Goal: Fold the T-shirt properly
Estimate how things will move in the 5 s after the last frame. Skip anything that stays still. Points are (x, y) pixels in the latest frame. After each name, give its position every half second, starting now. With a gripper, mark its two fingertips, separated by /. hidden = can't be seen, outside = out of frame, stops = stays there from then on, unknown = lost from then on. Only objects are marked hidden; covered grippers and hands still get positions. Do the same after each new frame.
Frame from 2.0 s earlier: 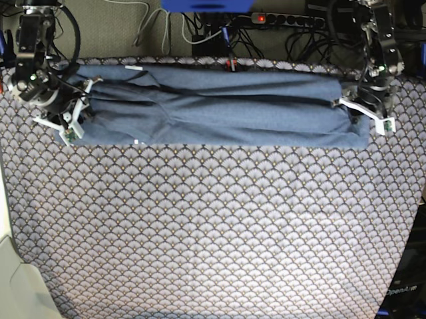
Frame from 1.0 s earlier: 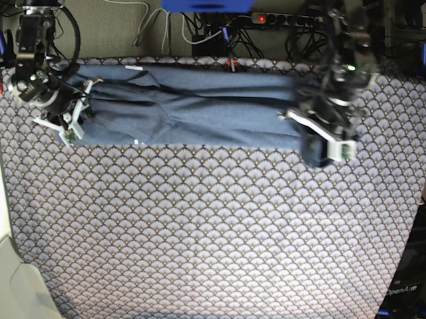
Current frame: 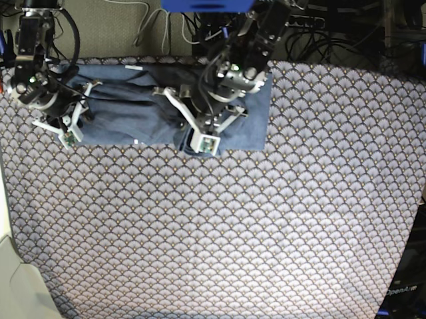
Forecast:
robot's left gripper: (179, 124)/(176, 123) (177, 118)/(160, 113) (176, 138)/(134, 125) (248, 170)/(244, 171) (247, 133)/(247, 133) (173, 121)/(173, 121) (269, 130)/(268, 130) (271, 126)/(271, 126) (273, 130)/(272, 130) stops
robot's right gripper: (92, 118)/(83, 123) (92, 117)/(83, 123) (92, 117)/(83, 122) (93, 117)/(84, 122) (93, 118)/(85, 123) (94, 117)/(85, 123) (93, 117)/(84, 123) (62, 127)/(51, 134) (55, 122)/(32, 127) (70, 107)/(49, 110) (58, 112)/(37, 115)

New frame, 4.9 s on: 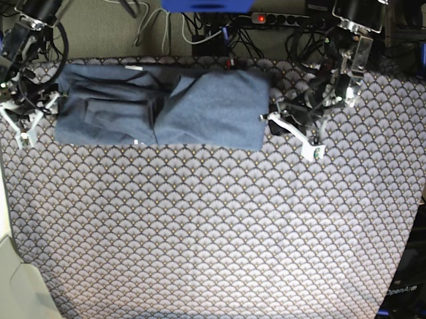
robot's right gripper: (57, 112)/(37, 115) (64, 107)/(44, 110) (69, 107)/(49, 110) (61, 119)/(39, 122) (70, 113)/(49, 116) (69, 114)/(49, 116) (70, 108)/(50, 111) (70, 108)/(50, 110) (76, 109)/(58, 111) (84, 112)/(81, 112) (89, 108)/(87, 108)

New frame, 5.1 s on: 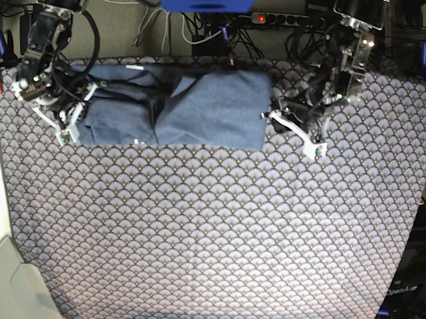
blue T-shirt: (169, 108) (169, 108) (178, 109) (193, 110) (205, 112) (212, 113) (220, 112) stops
robot's left gripper: (274, 129)/(273, 129) (274, 125)/(274, 125) (294, 120)/(294, 120) (334, 124)/(334, 124) (345, 122)/(345, 122) (348, 117)/(348, 117) (348, 116)/(348, 116) (348, 113)/(348, 113) (344, 111)/(344, 111) (285, 70)/(285, 70) (264, 77)/(264, 77)
robot's right gripper: (88, 110)/(86, 110) (77, 124)/(75, 125) (97, 130)/(95, 131) (152, 135)/(150, 137) (207, 129)/(205, 131) (233, 135)/(231, 137) (265, 119)/(263, 121) (265, 121)/(256, 131) (238, 129)/(228, 141) (140, 142)/(139, 143) (136, 130)/(134, 131)

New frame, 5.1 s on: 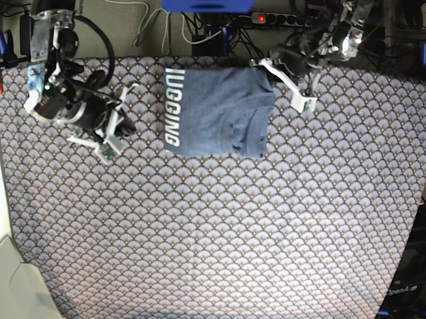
blue T-shirt: (218, 112) (208, 124) (195, 140) (194, 147) stops
robot's left gripper: (262, 80)/(262, 80) (257, 107)/(257, 107) (237, 161)/(237, 161) (231, 201)/(231, 201) (305, 150)/(305, 150) (311, 138)/(311, 139) (306, 135)/(306, 135) (272, 153)/(271, 153) (245, 159)/(244, 159) (222, 175)/(222, 175) (278, 170)/(278, 171)
robot's right gripper: (134, 130)/(132, 131) (132, 127)/(131, 128) (128, 127)/(127, 129) (128, 120)/(127, 121) (179, 120)/(178, 121) (223, 113)/(222, 114) (208, 111)/(207, 112) (172, 130)/(171, 131) (131, 123)/(130, 124) (161, 103)/(160, 104) (145, 121)/(144, 123)

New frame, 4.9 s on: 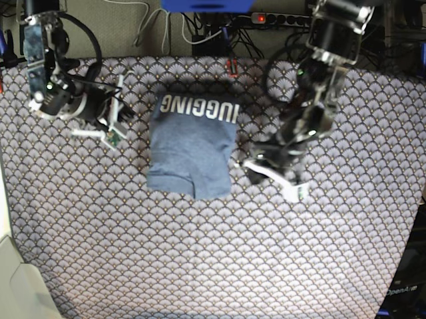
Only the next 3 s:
robot's left gripper: (248, 181)/(248, 182) (315, 138)/(314, 138) (320, 121)/(320, 121) (323, 118)/(323, 118) (319, 67)/(319, 67) outside outside
robot's right gripper: (133, 115)/(132, 116) (202, 120)/(201, 121) (211, 117)/(210, 119) (206, 112)/(205, 114) (179, 56)/(178, 57) (107, 15)/(106, 16) (124, 2)/(123, 3)

